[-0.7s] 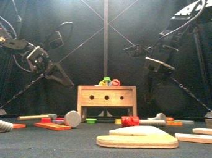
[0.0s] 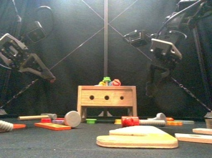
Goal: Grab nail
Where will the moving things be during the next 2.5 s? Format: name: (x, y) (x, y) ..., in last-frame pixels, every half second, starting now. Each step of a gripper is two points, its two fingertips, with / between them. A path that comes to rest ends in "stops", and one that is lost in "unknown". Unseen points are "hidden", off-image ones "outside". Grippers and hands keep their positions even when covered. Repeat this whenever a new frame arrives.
left gripper: (55, 80)/(52, 81) (47, 72)/(45, 73) (44, 73)/(42, 74) (43, 75)/(41, 77) (42, 76)/(40, 78) (41, 78)/(39, 79)
right gripper: (147, 96)/(150, 97) (119, 86)/(123, 87) (92, 89)/(98, 92) (80, 100)/(91, 102) (70, 111)/(87, 113) (65, 119)/(84, 120)

